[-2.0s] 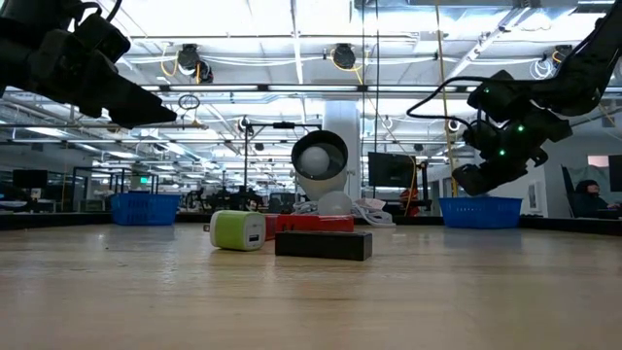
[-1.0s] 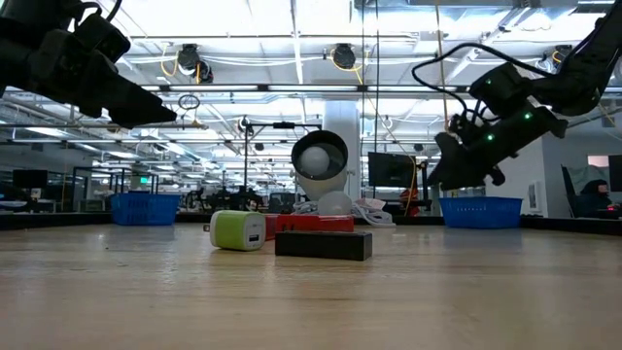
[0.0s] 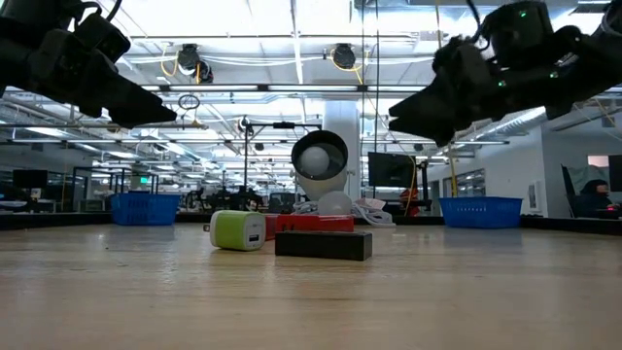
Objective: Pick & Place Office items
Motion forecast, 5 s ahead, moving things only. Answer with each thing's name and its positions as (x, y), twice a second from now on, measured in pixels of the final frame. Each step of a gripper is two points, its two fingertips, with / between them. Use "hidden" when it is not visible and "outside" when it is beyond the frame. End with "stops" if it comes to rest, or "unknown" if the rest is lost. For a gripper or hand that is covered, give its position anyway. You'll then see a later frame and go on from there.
green and white USB charger: (237, 230) (237, 230) (237, 230) (237, 230) (237, 230) (237, 230) (234, 231) (230, 231) (224, 231) stops
red charger with USB ports: (315, 229) (315, 229) (315, 229) (315, 229) (315, 229) (315, 229) (306, 230) (296, 231) (273, 231) stops
robot's right gripper: (392, 111)/(391, 124) (406, 90)/(396, 102) (405, 85)/(395, 97) (402, 95)/(388, 109) (390, 195)/(370, 199) (364, 196)/(347, 193) (342, 206)/(324, 204) (351, 214)/(329, 212) (321, 190)/(322, 184) (326, 224)/(332, 220) (330, 228)/(337, 225)

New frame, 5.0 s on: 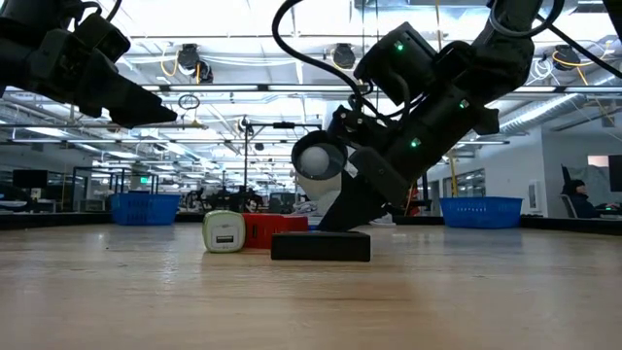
small flat blue box: (323, 229) (325, 228) (319, 160) (361, 122) (361, 104) (348, 117) (336, 102) (336, 104) (336, 106) (329, 105) (293, 96)
robot's left gripper: (178, 116)/(163, 102) (177, 115)/(164, 102) (180, 108)/(166, 92) (187, 65)/(168, 38) (210, 104)/(209, 70) (272, 109)/(277, 72) (322, 109)/(331, 72) (334, 118)/(344, 82) (336, 111)/(342, 89) (337, 109)/(341, 95) (314, 56)/(316, 48)
robot's right gripper: (330, 228)/(337, 225) (333, 225)/(337, 222) (345, 157)/(348, 159) (377, 120)/(378, 127) (379, 106)/(377, 112) (369, 123)/(367, 119) (358, 112)/(357, 106) (359, 114)/(358, 108) (360, 115)/(358, 109) (360, 115)/(358, 108) (366, 87)/(365, 90)

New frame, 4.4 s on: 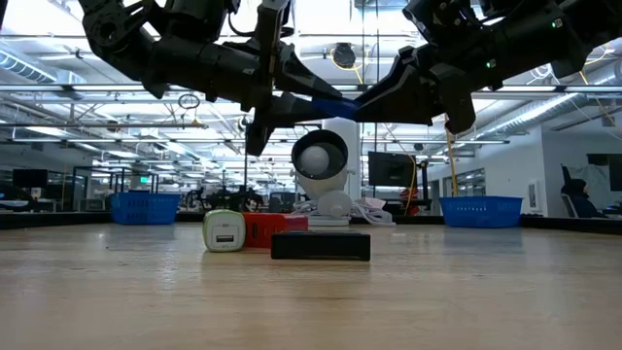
small flat blue box: (336, 107) (300, 98) (264, 88) (227, 79) (176, 101) (140, 129) (127, 164) (119, 185) hidden hidden hidden
robot's left gripper: (337, 109)/(341, 95) (322, 66)/(324, 58) (282, 53)/(282, 46) (227, 75)/(228, 70) (163, 99)/(167, 97) (141, 124)/(146, 122) (131, 165)/(137, 164) (120, 177)/(133, 175) (136, 183)/(148, 181) (180, 185)/(188, 179) (198, 169)/(201, 160)
robot's right gripper: (360, 115)/(358, 108) (358, 89)/(360, 90) (403, 33)/(391, 48) (432, 66)/(424, 78) (435, 70)/(429, 82) stops

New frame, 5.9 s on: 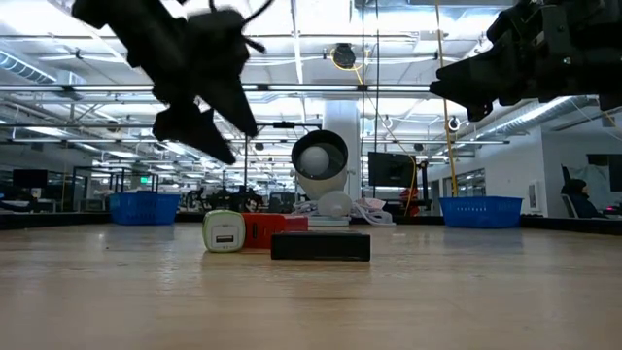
red charger with metal prongs: hidden hidden (226, 226) (226, 226) (223, 226) (230, 226) (266, 169) (308, 98) (329, 38) (309, 46) (314, 50)
robot's left gripper: (236, 162)/(257, 136) (247, 219)/(281, 210) (203, 235)/(228, 237) (203, 236)/(219, 240) (192, 239)/(206, 243) (217, 234)/(229, 237) (246, 200)/(257, 196) (308, 121)/(316, 99) (333, 70)/(335, 25) (320, 78)/(319, 30) (320, 83)/(321, 38)
robot's right gripper: (434, 72)/(428, 84) (433, 76)/(428, 88) (432, 79)/(427, 90) (433, 79)/(427, 90) (433, 79)/(427, 90) (433, 79)/(427, 90) (434, 71)/(428, 83) (438, 47)/(429, 62) (412, 52)/(402, 62) (343, 43)/(329, 45) (354, 47)/(335, 44)

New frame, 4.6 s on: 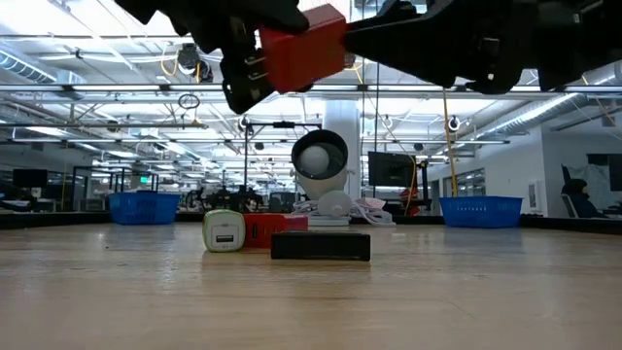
red charger with metal prongs: (303, 49) (317, 51) (328, 41) (326, 42) (320, 37) (324, 27) (342, 19) (368, 15) (394, 11) (407, 26) (412, 54)
robot's left gripper: (318, 83)/(317, 37) (322, 82)/(322, 36) (331, 73)/(332, 26) (330, 76)/(331, 25) (337, 75)/(331, 20) (301, 59)/(299, 21) (288, 18)/outside (299, 7)/outside (218, 54)/(211, 29) (165, 81)/(154, 59) (150, 104)/(148, 88)
robot's right gripper: (343, 44)/(328, 42) (353, 49)/(335, 45) (348, 49)/(333, 43) (342, 41)/(334, 35) (341, 38)/(334, 38) (343, 23)/(334, 30) (359, 9)/(347, 23) (377, 12)/(366, 26) (400, 0)/(388, 15) (428, 33)/(419, 44) (437, 57)/(431, 67)

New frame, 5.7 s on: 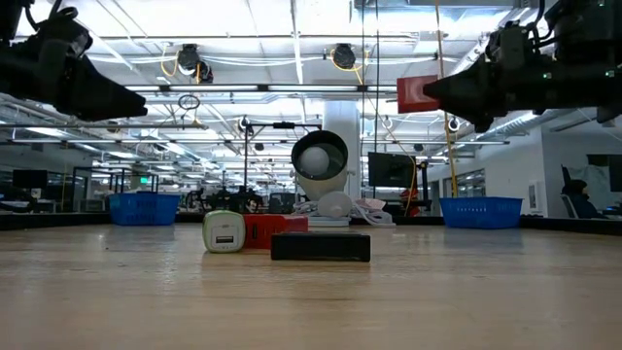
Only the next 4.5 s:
red charger with metal prongs: (419, 93) (430, 112) (442, 131) (453, 150) (465, 164) (481, 182) (509, 192) (507, 191) (499, 189) (499, 190)
robot's right gripper: (425, 88)/(425, 96) (423, 101)/(426, 108) (432, 120)/(438, 126) (453, 144)/(462, 147) (473, 157)/(483, 158) (484, 178)/(494, 179) (513, 186)/(525, 185) (511, 184)/(523, 183) (504, 181)/(515, 181) (501, 182)/(517, 181)

